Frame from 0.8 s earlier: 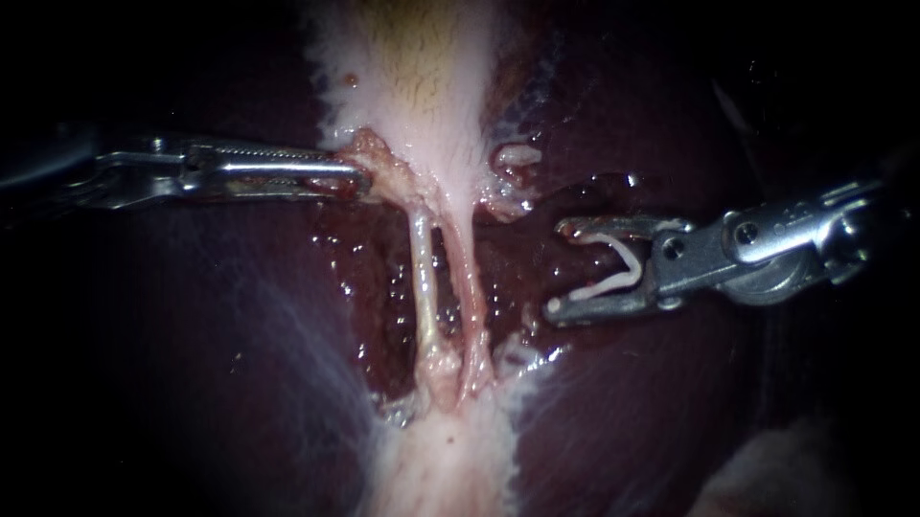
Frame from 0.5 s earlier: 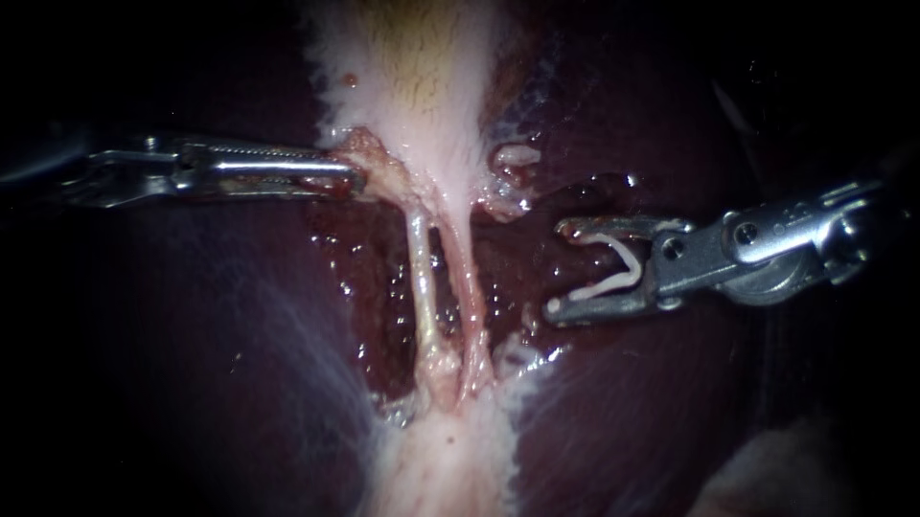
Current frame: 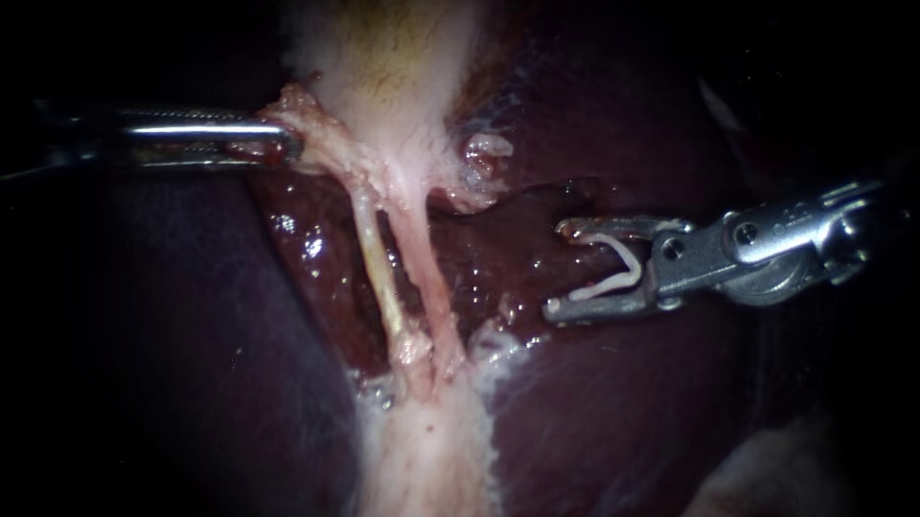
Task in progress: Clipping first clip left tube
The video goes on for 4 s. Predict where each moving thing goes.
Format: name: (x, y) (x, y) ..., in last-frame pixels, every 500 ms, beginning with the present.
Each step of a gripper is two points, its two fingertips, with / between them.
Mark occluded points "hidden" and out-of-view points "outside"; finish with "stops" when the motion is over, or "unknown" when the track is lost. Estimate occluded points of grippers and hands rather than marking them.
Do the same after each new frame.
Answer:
white surgical clip: (601, 267) (564, 303) (484, 334) (457, 315) (430, 315) (401, 366) (380, 409) (374, 409) (371, 402)
pale yellowish tube: (381, 279) (381, 279) (381, 279) (381, 279) (382, 282) (379, 300) (369, 322) stops
pink tube: (430, 289) (430, 289) (430, 289) (430, 289) (430, 289) (432, 293) (429, 307) stops
gallbladder with fatty neck: (379, 78) (379, 78) (379, 78) (379, 78) (381, 80) (383, 85) (385, 99) stops
left gripper: (300, 139)/(296, 157) (303, 143)/(299, 160) (303, 144)/(299, 161) (306, 146)/(301, 163) (307, 148)/(303, 165) (309, 150)/(304, 167) (307, 157)/(302, 174) stops
right gripper: (559, 228)/(546, 312) (512, 263)/(508, 352) (431, 296)/(434, 386) (407, 281)/(409, 364) (385, 283)/(385, 363) (348, 334)/(359, 419) (325, 378)/(341, 463) (321, 393)/(331, 446) (322, 401)/(325, 421)

